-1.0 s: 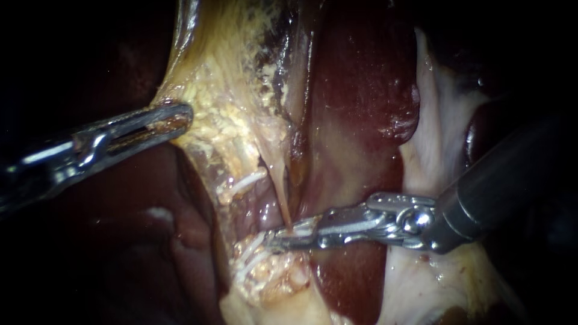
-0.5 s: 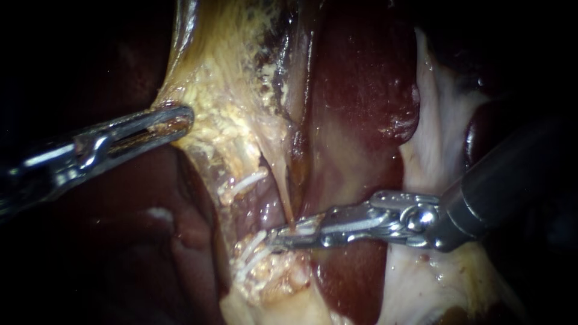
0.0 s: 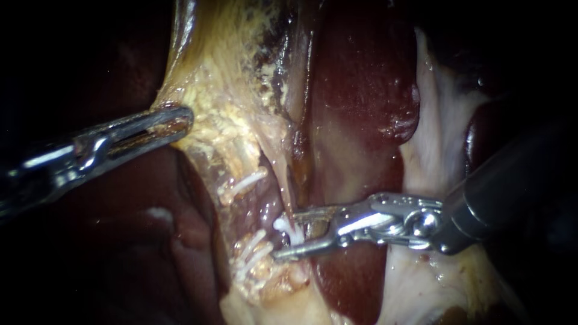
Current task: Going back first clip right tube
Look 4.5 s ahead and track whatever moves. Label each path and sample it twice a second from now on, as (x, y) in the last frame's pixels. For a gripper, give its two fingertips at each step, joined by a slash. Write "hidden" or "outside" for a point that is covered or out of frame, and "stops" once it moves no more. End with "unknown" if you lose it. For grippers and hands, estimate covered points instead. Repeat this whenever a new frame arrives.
left gripper: (191, 112)/(190, 127) (191, 114)/(189, 129) (191, 114)/(189, 129) (191, 114)/(190, 129) (192, 114)/(191, 129) (191, 114)/(189, 129) (189, 112)/(187, 128) (188, 111)/(186, 126) (194, 113)/(192, 129) (202, 116)/(201, 132)
right gripper: (284, 217)/(275, 256) (296, 216)/(286, 259) (302, 215)/(294, 258) (266, 225)/(256, 269) (266, 220)/(253, 262) (285, 211)/(272, 252) (312, 193)/(310, 238) (339, 170)/(341, 226) (353, 148)/(356, 214) (357, 147)/(359, 213)

